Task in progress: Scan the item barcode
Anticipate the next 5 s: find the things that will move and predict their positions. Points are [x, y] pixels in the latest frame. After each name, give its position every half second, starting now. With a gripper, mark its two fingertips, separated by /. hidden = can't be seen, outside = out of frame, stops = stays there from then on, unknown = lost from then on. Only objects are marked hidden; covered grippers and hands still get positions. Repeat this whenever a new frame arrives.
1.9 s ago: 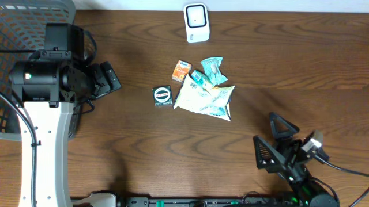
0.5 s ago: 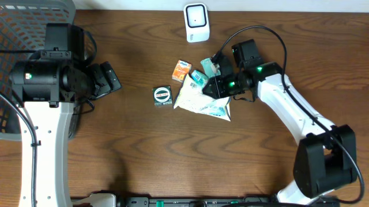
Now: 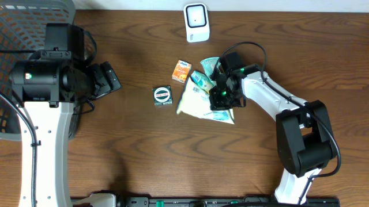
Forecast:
white and yellow snack bag: [206, 102] [236, 116] [236, 116] [236, 116] [236, 115] [236, 116] [237, 120] [236, 120] [236, 120] [245, 116] [257, 111]
teal tissue pack: [201, 81] [198, 87] stops
robot's right gripper: [213, 109]/[213, 109] [244, 99]/[248, 99] [242, 119]/[245, 118] [243, 118]/[245, 118] [250, 102]/[251, 102] [255, 100]/[255, 100] [229, 108]/[229, 108] [215, 142]/[215, 142] [240, 108]/[240, 108] [261, 106]/[261, 106] [259, 82]/[263, 82]

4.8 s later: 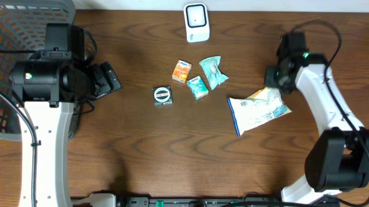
white and yellow snack bag: [258, 110] [255, 113] [247, 116] [237, 119] [228, 116] [227, 116] [227, 116] [223, 116] [219, 114] [219, 107] [227, 110]
robot's right gripper: [268, 79]/[276, 81] [243, 109]/[249, 109] [220, 137]/[220, 137] [246, 116]/[253, 115] [247, 113]/[254, 114] [238, 102]/[255, 102] [236, 102]/[258, 108] [226, 109]/[241, 115] [220, 114]/[223, 115] [224, 108]/[224, 108] [237, 108]/[238, 108]

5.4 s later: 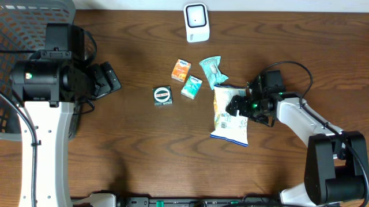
white and yellow snack bag: [230, 114] [218, 113] [222, 103] [210, 81] [200, 65] [200, 71] [200, 74] [201, 76] [211, 83] [255, 82] [247, 90]
robot's right gripper: [227, 109]/[248, 116] [220, 109]/[221, 109] [226, 93]/[226, 93] [222, 56]/[222, 56] [206, 55]/[206, 55] [205, 64]/[205, 64] [205, 66]/[205, 66] [205, 68]/[205, 68] [214, 75]/[214, 75] [264, 84]/[264, 84] [260, 98]/[266, 96]

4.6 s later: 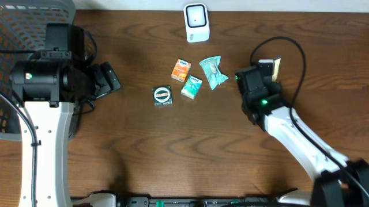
white and yellow snack bag: [265, 82] [243, 92] [235, 96] [235, 97] [235, 97] [235, 96] [230, 94] [218, 102] [228, 110] [228, 109] [213, 103]
light teal wipes pouch: [213, 72] [213, 72] [213, 72] [213, 71] [214, 71] [216, 67] hidden [218, 66] stops
robot's right gripper: [270, 86]/[270, 86] [248, 99]/[256, 96] [207, 97]/[223, 89] [212, 98]/[230, 89] [207, 109]/[228, 94] [223, 94]/[223, 94] [217, 81]/[217, 81] [216, 93]/[216, 93] [243, 96]/[253, 102] [242, 88]/[249, 90] [219, 75]/[228, 75]

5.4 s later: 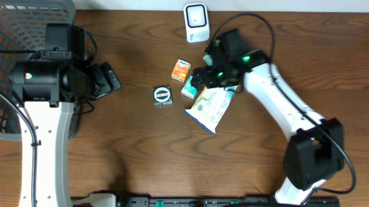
white and yellow snack bag: [213, 103] [212, 106] [206, 97] [197, 97] [186, 108] [186, 108] [186, 110] [211, 93] [242, 77] [244, 83] [231, 98]
robot's right gripper: [191, 84]/[215, 81] [197, 107]/[216, 103] [205, 102]/[205, 102] [200, 96]/[200, 96] [216, 104]/[224, 106] [187, 108]/[206, 103] [187, 110]/[187, 110] [216, 89]/[216, 89] [263, 77]/[263, 77] [249, 90]/[250, 89] [207, 118]/[214, 109]

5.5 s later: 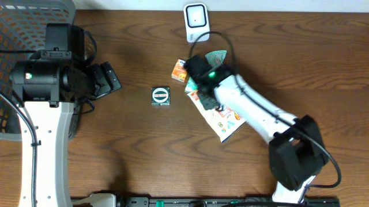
white and yellow snack bag: [218, 113] [218, 114] [218, 115] [217, 116] [216, 119] [210, 71] [198, 29] [213, 21] [234, 22] [295, 52] [338, 75]
robot's right gripper: [215, 99]/[219, 97] [216, 112]/[220, 110] [209, 100]/[234, 93] [204, 109]/[227, 103] [211, 110]/[211, 110] [205, 57]/[205, 57] [202, 11]/[202, 11] outside [234, 4]/[234, 4] [331, 35]/[332, 35] [338, 45]/[361, 55]

